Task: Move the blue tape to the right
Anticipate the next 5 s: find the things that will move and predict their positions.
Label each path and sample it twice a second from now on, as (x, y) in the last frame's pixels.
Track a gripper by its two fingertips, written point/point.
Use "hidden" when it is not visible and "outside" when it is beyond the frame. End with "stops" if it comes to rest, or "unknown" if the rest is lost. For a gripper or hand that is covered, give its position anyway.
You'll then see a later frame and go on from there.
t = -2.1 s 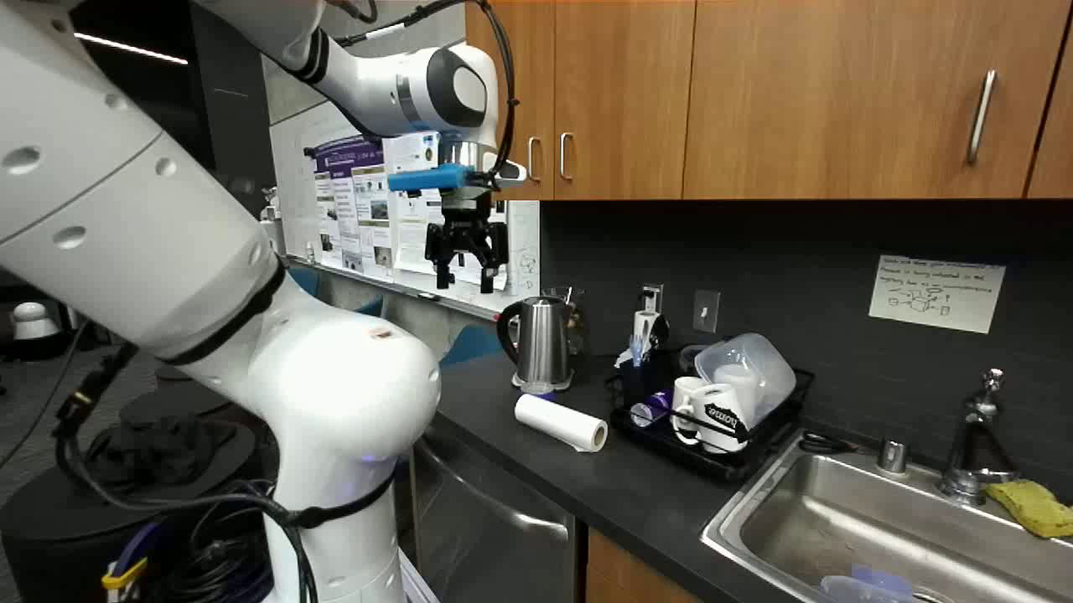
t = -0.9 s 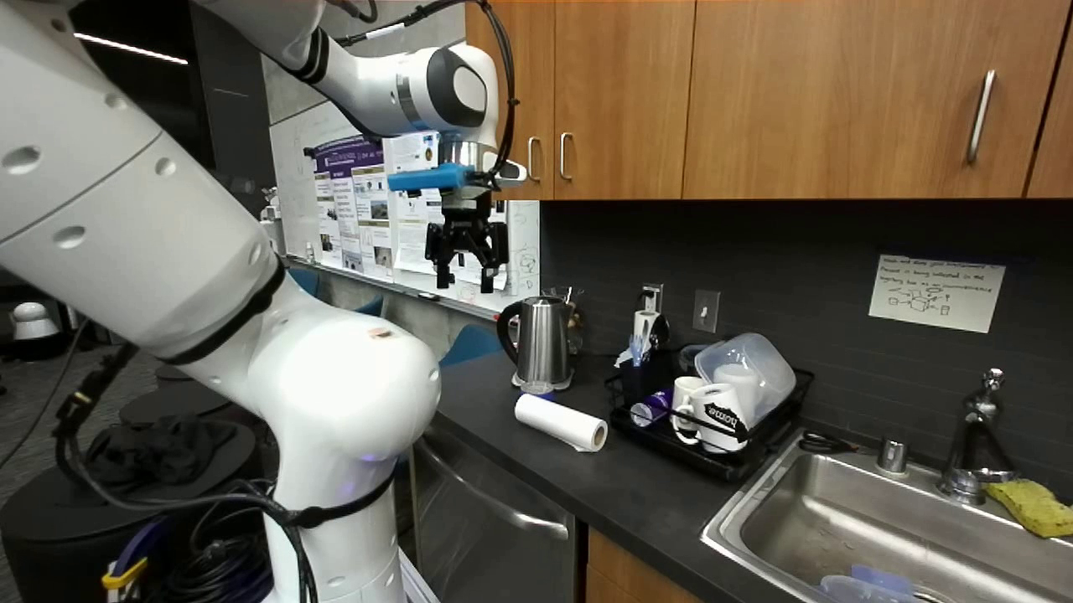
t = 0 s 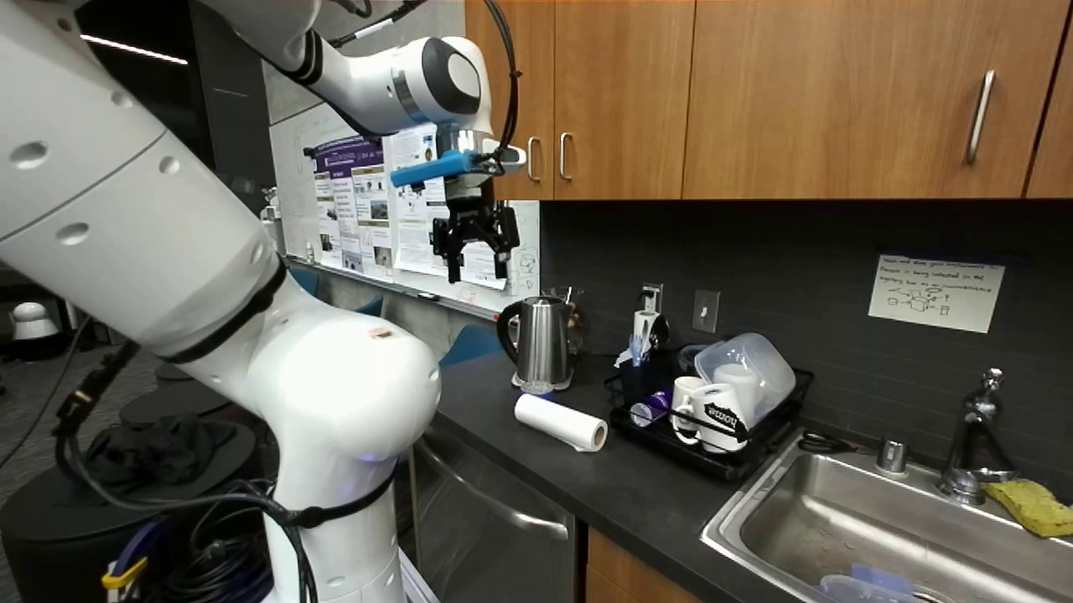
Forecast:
gripper: (501, 281)/(458, 284) (488, 235)/(446, 253) (458, 258)/(420, 276) (478, 309)/(443, 325) (488, 320)/(454, 336) (487, 320)/(453, 336) (505, 309)/(472, 323) (532, 304)/(500, 315) (518, 317)/(487, 323) (509, 311)/(482, 311) (492, 310)/(468, 307)

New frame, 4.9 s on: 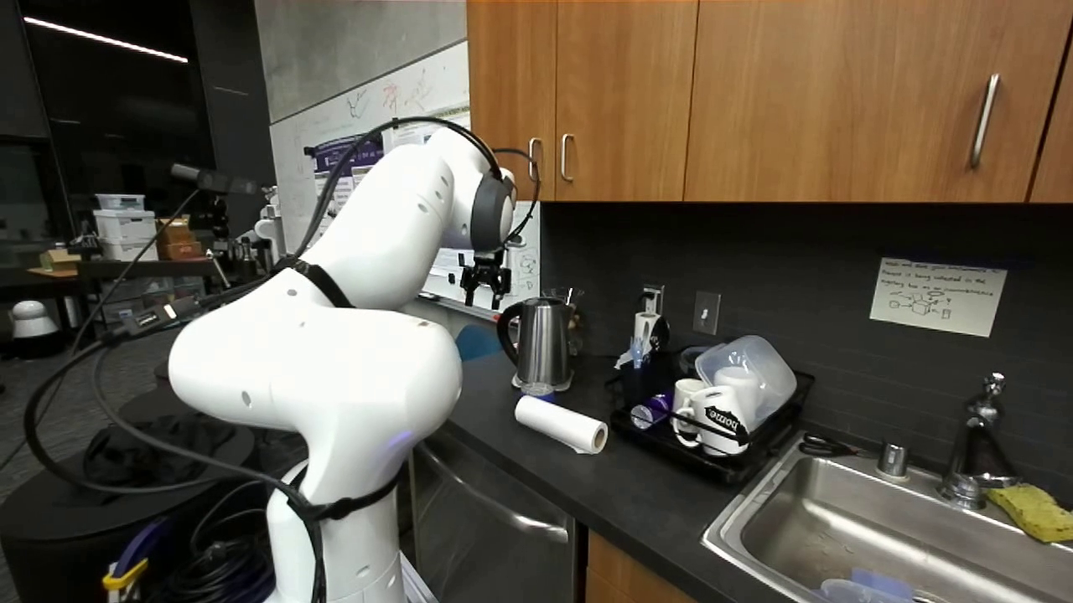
gripper: (494, 309)/(470, 305) (493, 310)/(469, 306) (499, 315)/(476, 312) (505, 328)/(486, 324) (485, 354)/(470, 348) (474, 358)/(466, 353) (463, 347)/(463, 347) (460, 342)/(456, 340) (463, 344)/(456, 342) (482, 366)/(474, 362) (504, 387)/(503, 387)

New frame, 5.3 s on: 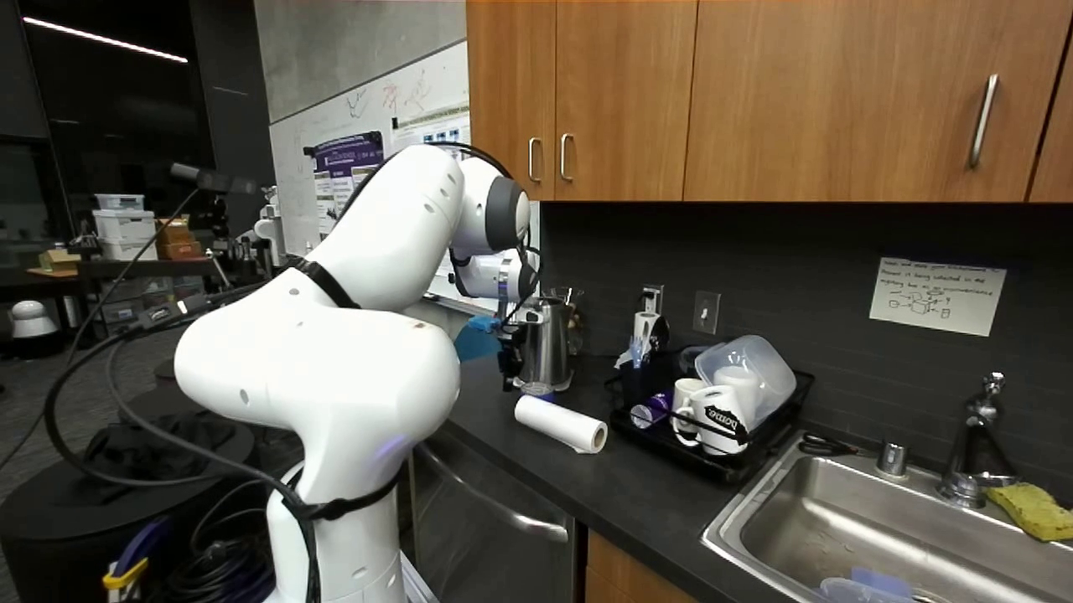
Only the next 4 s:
blue tape roll: (538, 395) (539, 395) (545, 397) (556, 398) (567, 399) (577, 400) stops
gripper: (508, 390)/(508, 390) (511, 401)/(511, 401) (520, 400)/(520, 400) (533, 399)/(533, 399) (562, 391)/(562, 391) (550, 386)/(550, 385) (515, 353)/(514, 345) (501, 352)/(497, 339) (488, 380)/(486, 367)

